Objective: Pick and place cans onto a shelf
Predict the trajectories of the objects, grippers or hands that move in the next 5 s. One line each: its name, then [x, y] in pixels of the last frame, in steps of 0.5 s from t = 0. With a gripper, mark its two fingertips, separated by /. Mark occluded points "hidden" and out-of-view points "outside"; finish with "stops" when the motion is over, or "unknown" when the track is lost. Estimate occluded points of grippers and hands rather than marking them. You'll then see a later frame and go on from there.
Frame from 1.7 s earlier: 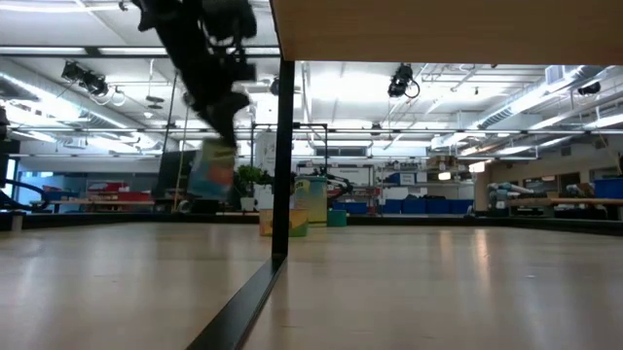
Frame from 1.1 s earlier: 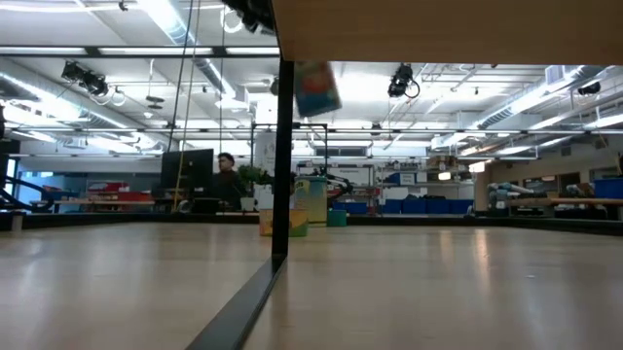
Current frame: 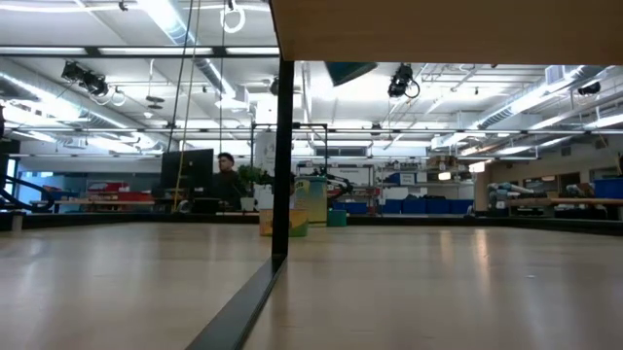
blue can with red picture: [346, 51] [357, 46] [368, 42] hidden hidden hidden hidden hidden hidden hidden hidden
robot's left gripper: outside [352, 13]/[352, 13] [345, 2]/outside outside outside outside outside outside outside outside outside
robot's right gripper: [342, 9]/[339, 34] [333, 34]/[332, 51] [335, 28]/[335, 43] outside outside outside outside outside outside outside outside

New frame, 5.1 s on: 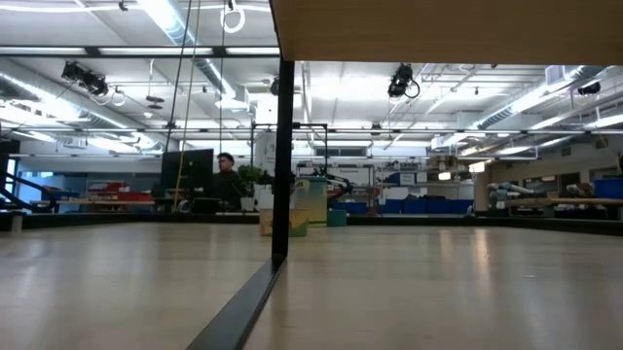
tall yellow and blue can: [311, 201] [311, 201] [311, 201] [311, 201] [311, 201] [311, 201] [311, 201] [313, 201] [311, 200] [311, 107] [337, 129]
robot's left gripper: outside outside [249, 14]/outside [232, 97]/[232, 88] [243, 135]/[252, 129] [280, 161]/[296, 157] [292, 170]/[302, 172] [307, 185]/[318, 187] [305, 183]/[314, 183] [312, 93]/[306, 79] [332, 100]/[329, 89]
robot's right gripper: outside outside outside outside [353, 36]/[367, 59] [370, 3]/[378, 34] [376, 11]/[382, 41] [375, 10]/[383, 42] [376, 12]/[382, 40] outside/[373, 7] outside/[371, 19]

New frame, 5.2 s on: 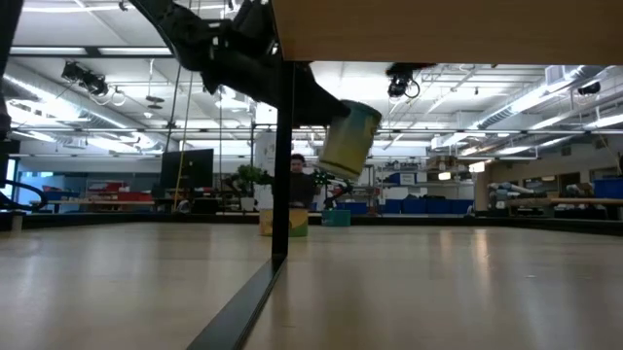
tall yellow and blue can: [349, 140] [372, 149] [390, 151] [408, 153] [419, 140] [451, 40] hidden hidden hidden hidden hidden
robot's left gripper: [347, 121]/[346, 111] [370, 126]/[370, 116] [389, 127]/[384, 113] [403, 130]/[397, 116] [397, 130]/[393, 109] [361, 148]/[356, 132] [370, 139]/[367, 121] [370, 139]/[369, 119] [369, 141]/[371, 117] [371, 138]/[372, 113] [370, 131]/[370, 107]
robot's right gripper: [398, 58]/[385, 70] [399, 111]/[377, 108] [409, 110]/[367, 106] [420, 128]/[379, 127] [428, 110]/[390, 117] outside/[420, 23] outside outside outside outside outside

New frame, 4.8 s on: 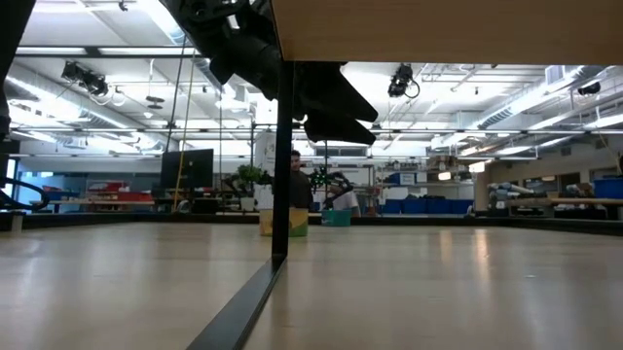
robot's left gripper: [371, 138]/[372, 113] [359, 104]/[359, 80] [354, 105]/[351, 80] [353, 104]/[350, 78] [332, 102]/[328, 77] [200, 81]/[195, 38] outside outside stops

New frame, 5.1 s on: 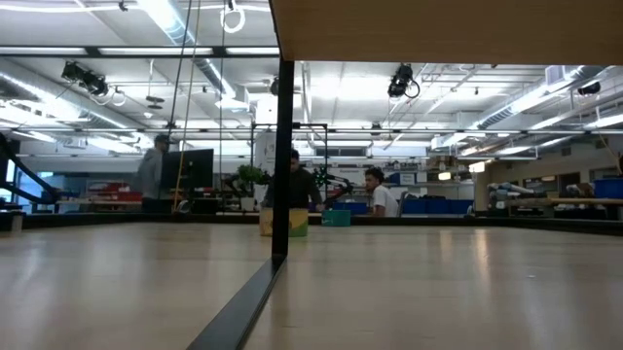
peaches can: hidden hidden hidden hidden hidden hidden hidden hidden hidden [51, 27] [145, 27]

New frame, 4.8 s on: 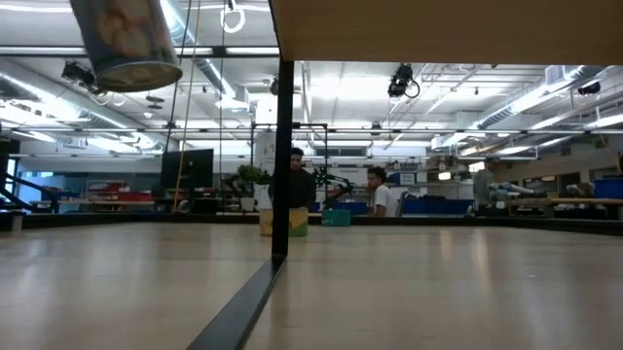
peaches can: [123, 24] [168, 33] [176, 53] [162, 188] stops
robot's left gripper: outside outside [190, 10]/[190, 10] [176, 137]/[176, 137] [172, 154]/[172, 150] [175, 156]/[172, 150] [178, 152]/[178, 149] [172, 151]/[174, 146] [171, 151]/[173, 145] [162, 146]/[163, 140] [162, 149]/[163, 143]
robot's right gripper: outside outside outside/[215, 4] outside outside/[215, 1] outside/[203, 25] outside/[202, 24] outside/[202, 23] outside/[204, 27] stops

